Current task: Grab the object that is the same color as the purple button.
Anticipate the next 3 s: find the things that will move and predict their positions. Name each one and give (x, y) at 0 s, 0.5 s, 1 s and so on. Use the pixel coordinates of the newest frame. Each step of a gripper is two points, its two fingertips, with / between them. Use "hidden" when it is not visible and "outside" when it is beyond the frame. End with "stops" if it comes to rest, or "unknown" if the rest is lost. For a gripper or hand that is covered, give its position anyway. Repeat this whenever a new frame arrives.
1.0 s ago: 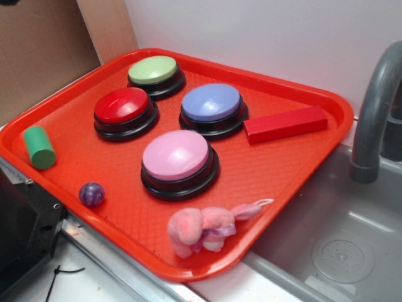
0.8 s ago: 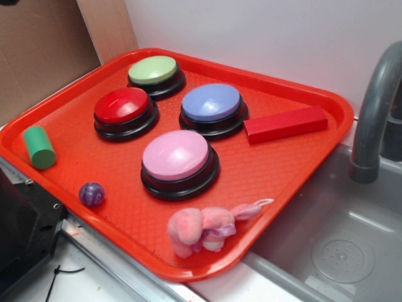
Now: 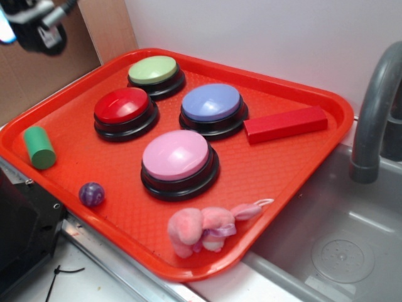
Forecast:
purple marbled ball: (92, 194) (92, 194) (92, 194) (92, 194) (91, 195) (85, 190) (77, 150)
robot's right gripper: (18, 41)/(56, 49) (64, 106)/(105, 116) (72, 152)/(111, 169) (70, 183)/(107, 205) (77, 195)/(113, 218) (82, 199)/(108, 213) (75, 161)/(101, 172)

